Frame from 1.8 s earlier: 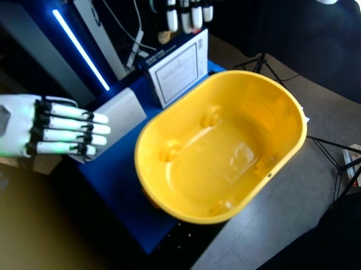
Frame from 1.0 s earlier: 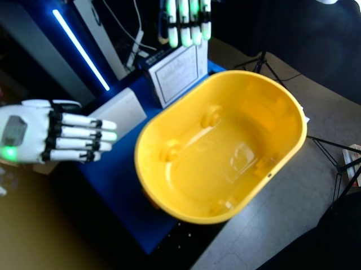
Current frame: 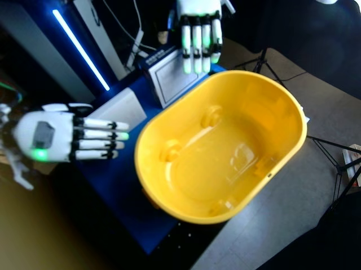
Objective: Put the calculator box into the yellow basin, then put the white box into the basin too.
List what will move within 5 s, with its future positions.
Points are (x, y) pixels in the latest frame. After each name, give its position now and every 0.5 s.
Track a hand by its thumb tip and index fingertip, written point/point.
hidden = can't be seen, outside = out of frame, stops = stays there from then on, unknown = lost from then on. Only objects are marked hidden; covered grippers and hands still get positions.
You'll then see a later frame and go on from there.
blue and white calculator box: (177, 67) (178, 65) (179, 62) (180, 60) (184, 47) (189, 38) (198, 34) (206, 40) (207, 79) (207, 114) (209, 125)
white cardboard box: (107, 124) (105, 122) (102, 121) (99, 119) (102, 111) (104, 120) (107, 120) (111, 116) (113, 115) (117, 111) (120, 106)
left robot hand: (92, 108)/(129, 127) (92, 110)/(123, 124) (91, 112)/(117, 121) (90, 114)/(111, 118) (86, 106)/(109, 110) (87, 106)/(107, 109) (91, 103)/(110, 104) (95, 98)/(114, 97) (98, 95)/(117, 92) (101, 91)/(120, 89) (104, 91)/(122, 89)
right robot hand: (171, 47)/(188, 73) (175, 44)/(189, 67) (178, 42)/(190, 62) (182, 39)/(191, 56) (184, 24)/(194, 38) (191, 13)/(202, 29) (203, 5)/(216, 19) (212, 8)/(228, 20) (210, 46)/(228, 66) (208, 81)/(227, 106) (210, 95)/(229, 120)

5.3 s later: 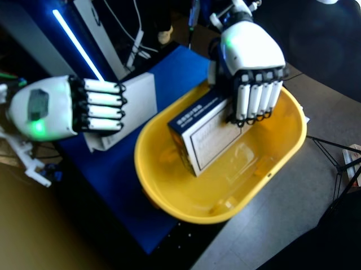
blue and white calculator box: (212, 127) (215, 135) (231, 138) (226, 137) (220, 135) (220, 135) (238, 138) stops
white cardboard box: (118, 111) (122, 113) (122, 107) (116, 106) (113, 109) (125, 125) (160, 143) (161, 154) (175, 143) (182, 143) (189, 144)
left robot hand: (105, 93)/(124, 91) (106, 93)/(124, 91) (102, 85)/(120, 83) (86, 78)/(104, 80) (72, 77)/(90, 81) (78, 94)/(97, 97) (132, 112)/(153, 109) (144, 115)/(167, 111) (159, 105)/(182, 95) (170, 92)/(202, 76) (182, 80)/(222, 57)
right robot hand: (213, 98)/(231, 121) (204, 115)/(244, 146) (199, 96)/(263, 123) (218, 90)/(271, 111) (232, 84)/(274, 101) (228, 80)/(266, 94) (233, 69)/(270, 78) (219, 58)/(267, 65) (219, 49)/(276, 51) (223, 48)/(279, 49) (227, 46)/(283, 47)

